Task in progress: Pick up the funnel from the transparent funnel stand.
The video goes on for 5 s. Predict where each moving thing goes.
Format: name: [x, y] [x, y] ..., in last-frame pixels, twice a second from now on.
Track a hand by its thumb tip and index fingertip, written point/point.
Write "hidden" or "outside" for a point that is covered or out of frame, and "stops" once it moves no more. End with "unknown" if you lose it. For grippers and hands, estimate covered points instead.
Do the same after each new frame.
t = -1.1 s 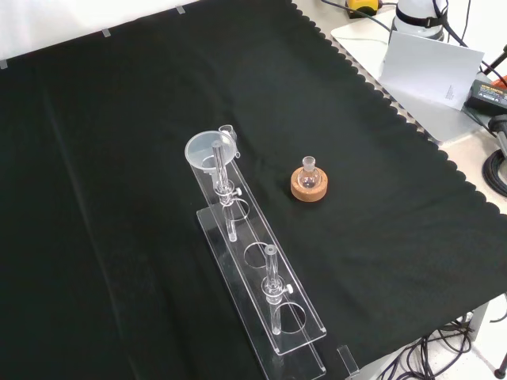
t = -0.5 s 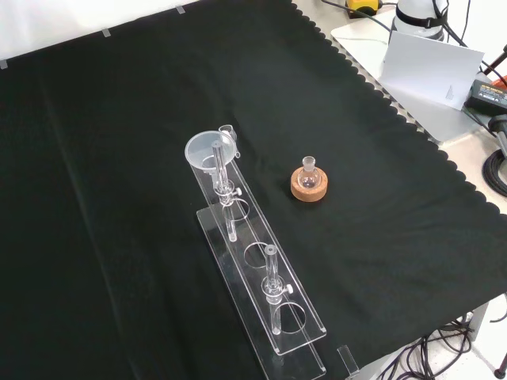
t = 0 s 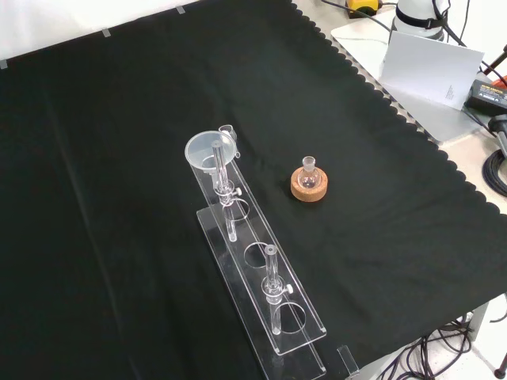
white five-fingered robot hand: outside outside outside [292, 51]/[196, 32] [275, 84]/[183, 63] [262, 113]/[173, 93] [262, 135]/[173, 119] [261, 156]/[173, 144] [259, 169]/[172, 160] [256, 169]/[170, 159] [252, 170]/[167, 158]

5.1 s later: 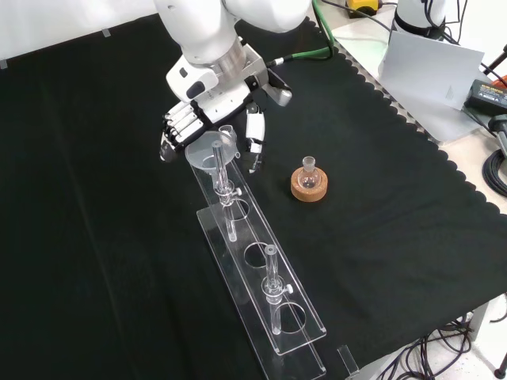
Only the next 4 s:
translucent plastic funnel: [211, 153] [211, 153] [212, 153] [212, 152] [213, 152] [214, 152] [217, 146] [218, 134] [219, 117]
white five-fingered robot hand: [251, 170]/[166, 158] [246, 169]/[166, 158] [245, 168]/[170, 159] [245, 168]/[173, 161] [245, 168]/[178, 163] [244, 168]/[180, 163] [249, 163]/[186, 158] [253, 150]/[190, 144] [255, 131]/[189, 126]

